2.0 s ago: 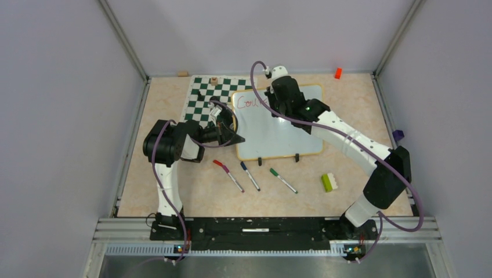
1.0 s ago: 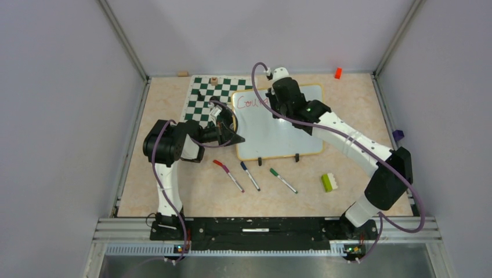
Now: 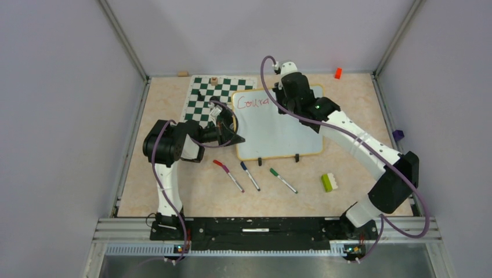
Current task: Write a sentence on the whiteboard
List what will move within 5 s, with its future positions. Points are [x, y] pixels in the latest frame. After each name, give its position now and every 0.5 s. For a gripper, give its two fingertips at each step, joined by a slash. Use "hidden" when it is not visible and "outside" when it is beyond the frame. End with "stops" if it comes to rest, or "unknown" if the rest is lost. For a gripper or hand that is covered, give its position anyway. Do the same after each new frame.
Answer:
red writing marker: [274, 91] [272, 90] [271, 93] [271, 91] [271, 94] [272, 100] [276, 94] [282, 90] [281, 90] [284, 86] [286, 84]
robot's right gripper: [279, 101]/[280, 101] [277, 100]/[279, 100] [276, 105]/[278, 105] [278, 101]/[279, 101] [281, 110]/[283, 110] [278, 114]/[279, 113] [280, 105]/[282, 105] [284, 102]/[285, 102] [287, 101]/[288, 101] [290, 98]/[292, 98] [288, 96]/[289, 96]

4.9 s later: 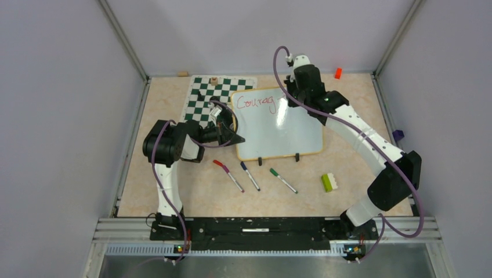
robot's right gripper: [289, 96]/[290, 95] [288, 102]/[289, 102] [292, 103]/[294, 103] [270, 120]/[271, 119] [252, 126]/[253, 125] [248, 127]/[249, 126] [248, 128]/[250, 127] [250, 127]/[251, 127] [250, 125]/[251, 124] [247, 128]/[249, 127] [249, 129]/[251, 128]

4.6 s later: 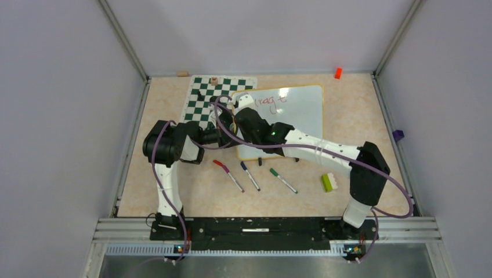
red writing marker: hidden hidden hidden hidden hidden hidden [244, 123] [247, 122] [250, 116] stops
robot's right gripper: [247, 129]/[249, 128] [251, 128]/[252, 128] [255, 129]/[257, 128] [250, 124]/[251, 123] [252, 118]/[254, 118] [251, 125]/[252, 124] [254, 134]/[255, 134] [256, 131]/[258, 130] [261, 123]/[262, 122] [261, 124]/[262, 124] [259, 128]/[260, 127]

